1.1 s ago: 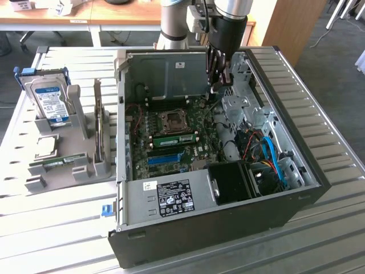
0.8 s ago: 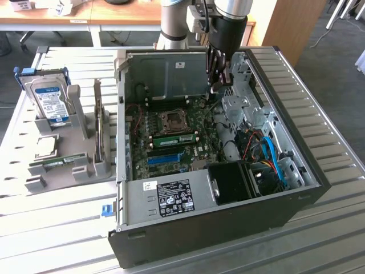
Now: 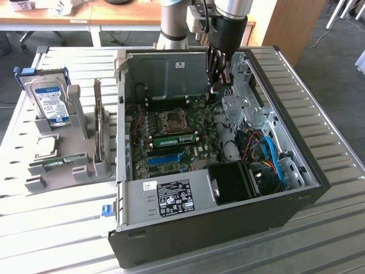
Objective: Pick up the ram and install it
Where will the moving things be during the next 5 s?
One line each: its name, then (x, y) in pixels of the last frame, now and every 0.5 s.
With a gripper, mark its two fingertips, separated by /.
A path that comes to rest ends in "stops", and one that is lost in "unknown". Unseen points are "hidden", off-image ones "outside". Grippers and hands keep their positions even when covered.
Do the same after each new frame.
black robot gripper: (212, 101)/(212, 99) (210, 101)/(209, 100) (207, 102)/(207, 100) (205, 102)/(204, 100) (202, 102)/(202, 100) (203, 104)/(202, 102) (203, 106)/(202, 104) (202, 109)/(202, 107) (202, 112)/(201, 110) (201, 114)/(201, 113) (201, 116)/(201, 115)

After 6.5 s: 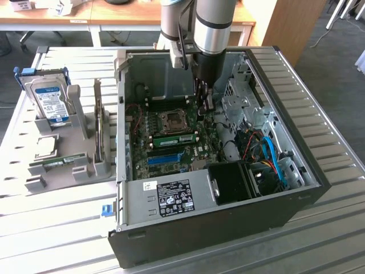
black robot gripper: (200, 121)/(200, 119) (200, 121)/(200, 119) (201, 121)/(200, 119) (201, 121)/(201, 119) (201, 121)/(200, 120) (200, 122)/(199, 120) (198, 122)/(197, 120) (198, 123)/(197, 121) (198, 124)/(197, 122) (197, 126)/(197, 124) (197, 129)/(197, 127)

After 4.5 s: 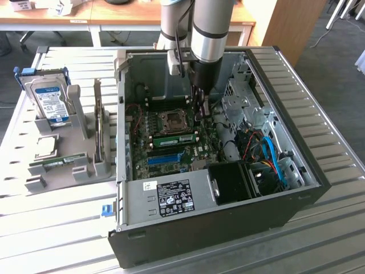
black robot gripper: (197, 126)/(197, 124) (197, 129)/(197, 127) (197, 130)/(196, 129) (197, 131)/(196, 129) (197, 131)/(197, 130) (198, 131)/(197, 130) (198, 133)/(197, 131) (198, 134)/(197, 132) stops

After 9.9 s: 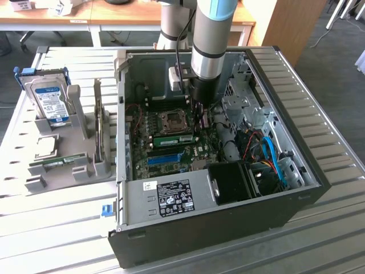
black robot gripper: (197, 138)/(197, 136) (197, 137)/(197, 135) (197, 136)/(197, 135) (198, 133)/(197, 132) (198, 130)/(197, 129) (198, 129)/(198, 127) (198, 127)/(198, 125) (198, 125)/(198, 123) (198, 124)/(198, 123) (196, 125)/(196, 123) (194, 125)/(193, 123)

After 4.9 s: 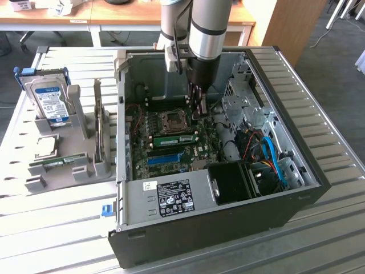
black robot gripper: (194, 125)/(194, 123) (192, 126)/(191, 124) (189, 126)/(188, 125) (186, 127)/(186, 125) (184, 127)/(184, 126) (181, 128)/(180, 126) (179, 128)/(178, 126) (177, 128)/(176, 126) (174, 128)/(174, 127) (173, 129)/(172, 127) (171, 129)/(171, 127)

